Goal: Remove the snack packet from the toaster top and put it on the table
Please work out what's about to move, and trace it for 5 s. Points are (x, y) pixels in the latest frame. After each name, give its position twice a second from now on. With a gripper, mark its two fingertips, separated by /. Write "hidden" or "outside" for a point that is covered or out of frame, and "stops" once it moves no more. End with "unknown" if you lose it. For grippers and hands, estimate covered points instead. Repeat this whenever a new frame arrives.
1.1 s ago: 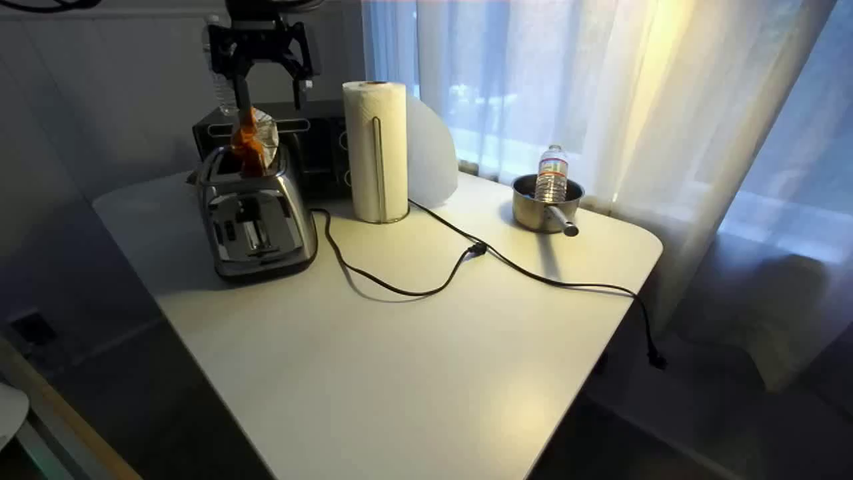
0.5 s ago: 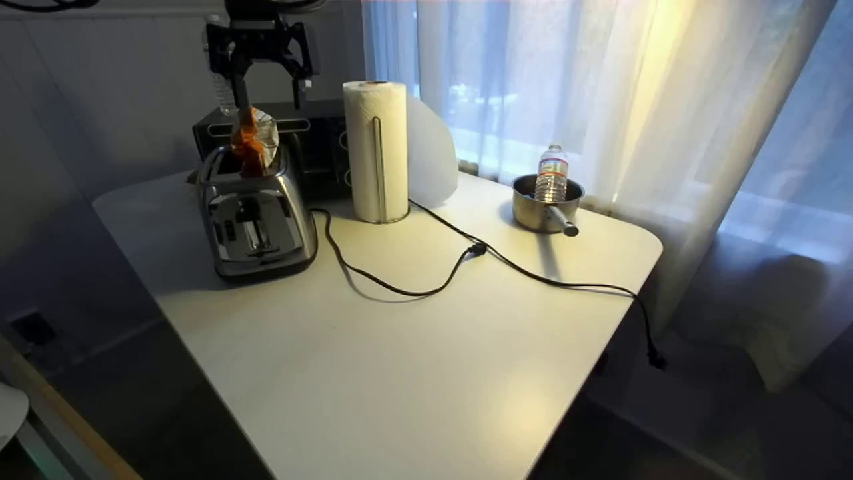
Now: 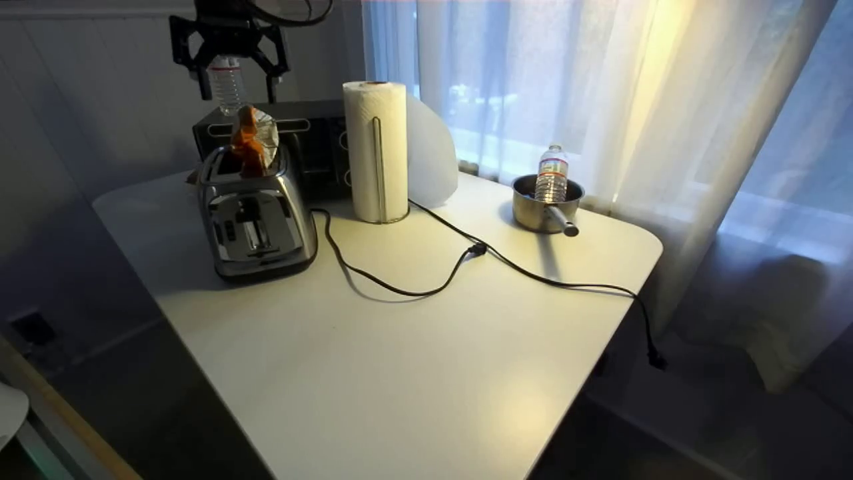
orange and silver snack packet: (255, 143) (255, 143) (255, 143) (254, 141) (252, 133) (201, 94) (127, 86) (107, 91) (116, 97) (110, 101) (153, 103)
gripper: (272, 103)/(212, 101) (259, 110)/(213, 108) (261, 113)/(236, 114) (257, 116)/(249, 116) (249, 104)/(247, 104) (191, 47)/(190, 47) (102, 38)/(102, 38) (94, 58)/(93, 58) (99, 60)/(98, 60) (93, 65)/(93, 65) (138, 69)/(137, 69)

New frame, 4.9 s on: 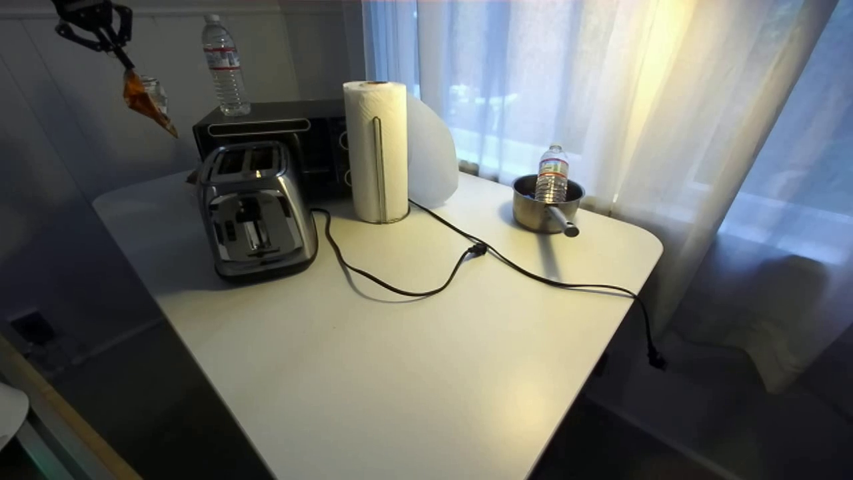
orange and silver snack packet: (148, 101) (182, 114) (197, 131) (206, 134) hidden (200, 163) stops
gripper: (131, 68)/(130, 68) (167, 86)/(167, 86) (183, 108)/(183, 108) (194, 108)/(194, 108) (195, 123)/(192, 125) (180, 113)/(160, 125) (162, 101)/(121, 111) (104, 76)/(47, 74) (37, 37)/outside outside outside

